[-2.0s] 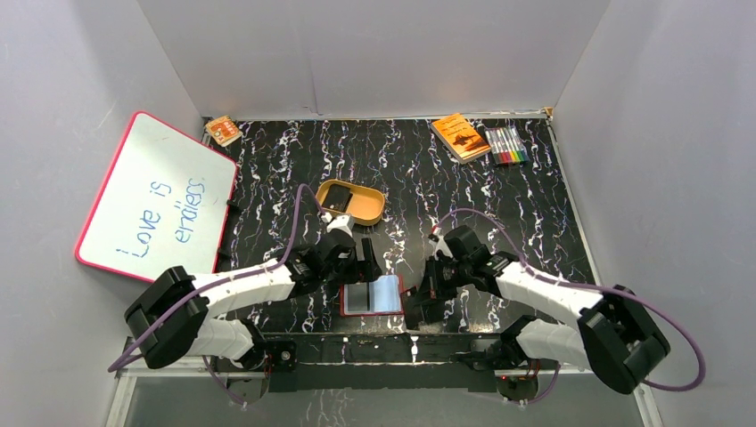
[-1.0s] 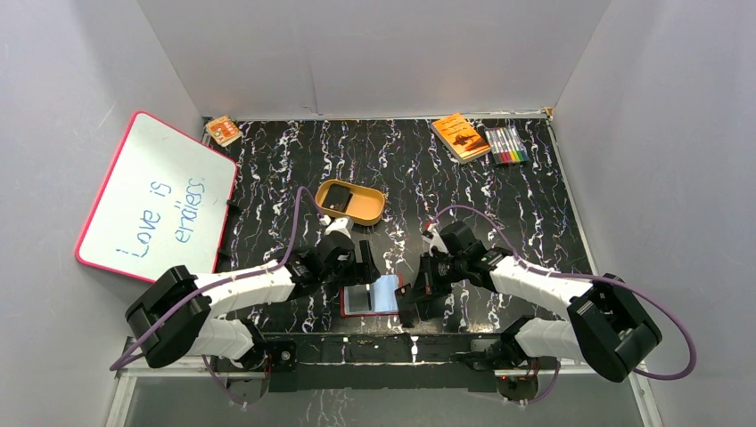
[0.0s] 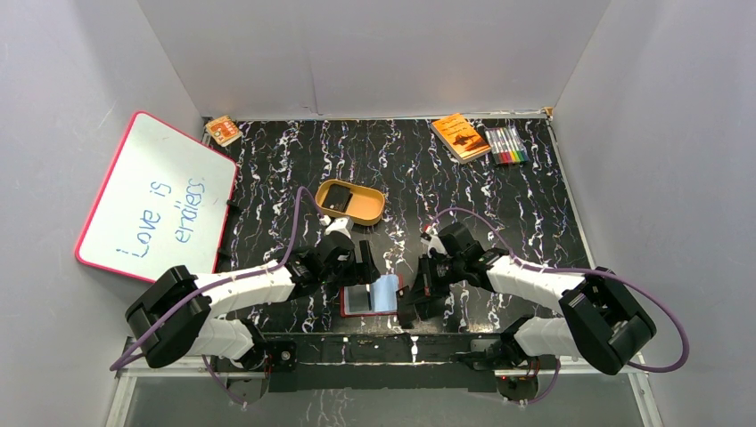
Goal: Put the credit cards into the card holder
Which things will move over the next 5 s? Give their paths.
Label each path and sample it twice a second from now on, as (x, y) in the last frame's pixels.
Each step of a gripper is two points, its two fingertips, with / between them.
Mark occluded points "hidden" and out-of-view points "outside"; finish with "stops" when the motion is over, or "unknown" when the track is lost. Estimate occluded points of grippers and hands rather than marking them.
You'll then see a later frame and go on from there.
black credit card: (406, 306) (402, 304) (393, 302) (388, 301) (386, 301) (387, 300) (389, 302) (391, 303) (391, 303) (384, 302) (379, 301)
robot's left gripper: (353, 276)/(379, 274) (347, 273)/(377, 272) (352, 266)/(380, 264) (360, 272)/(380, 271) (367, 278)/(369, 278) (363, 283)/(365, 283) (370, 284)/(378, 284) (377, 286)/(378, 286) (353, 286)/(355, 286) (344, 287)/(350, 286) (333, 287)/(344, 286)
robot's right gripper: (406, 301)/(406, 301) (401, 298)/(401, 298) (392, 298)/(392, 298) (387, 297)/(387, 297) (387, 297)/(387, 297) (388, 294)/(388, 294) (391, 297)/(391, 297) (392, 299)/(392, 299) (392, 299)/(392, 299) (383, 296)/(383, 296) (378, 294)/(378, 294)

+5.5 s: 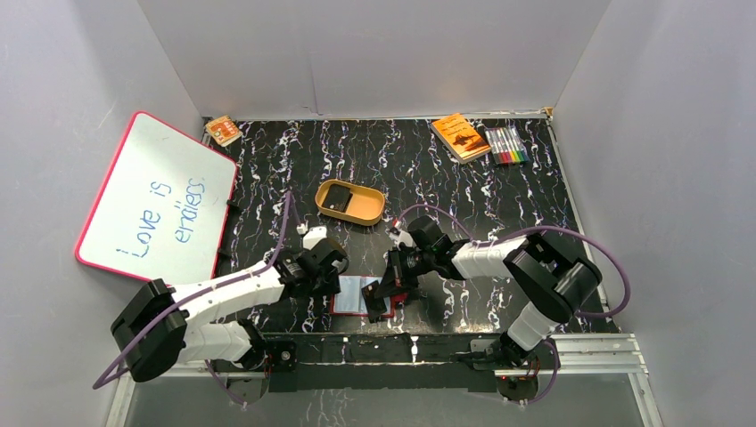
black credit card: (374, 301) (373, 300) (371, 300) (368, 296) stops
robot's left gripper: (325, 287)/(336, 286) (320, 291)/(330, 289) (322, 291)/(331, 290) (326, 291)/(333, 289) (331, 292)/(337, 291) (333, 293)/(338, 291) (334, 295)/(339, 293) (340, 297)/(343, 296) (343, 297)/(345, 297) (338, 298)/(340, 297) (336, 298)/(338, 297)
robot's right gripper: (375, 295)/(375, 295) (373, 295)/(373, 295) (371, 295)/(371, 295) (369, 289)/(369, 289) (366, 286)/(366, 286) (363, 288)/(364, 289) (364, 286)/(372, 289) (364, 289)/(372, 292) (359, 289)/(368, 292) (361, 287)/(375, 288) (369, 281)/(377, 282)

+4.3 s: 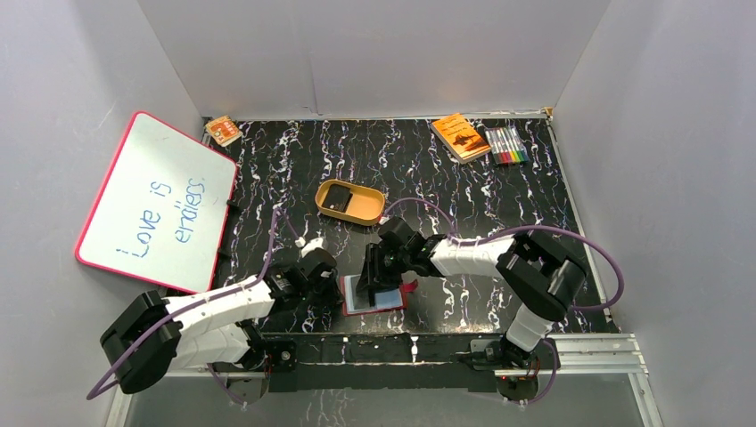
robot's left gripper: (341, 298)/(343, 297) (336, 298)/(338, 297) (335, 298)/(338, 297) (337, 297)/(339, 296) (340, 295)/(342, 294) (341, 295)/(343, 294) (327, 285)/(331, 283) (312, 242)/(325, 237) (291, 255)/(306, 247) (288, 261)/(303, 254) (287, 262)/(303, 254)
robot's right gripper: (357, 288)/(369, 291) (364, 284)/(378, 286) (379, 284)/(379, 284) (381, 289)/(381, 289) (377, 288)/(377, 288) (374, 288)/(374, 288) (387, 261)/(396, 260) (358, 198)/(374, 199) (341, 191)/(360, 198) (339, 192)/(353, 199) (343, 197)/(349, 200)

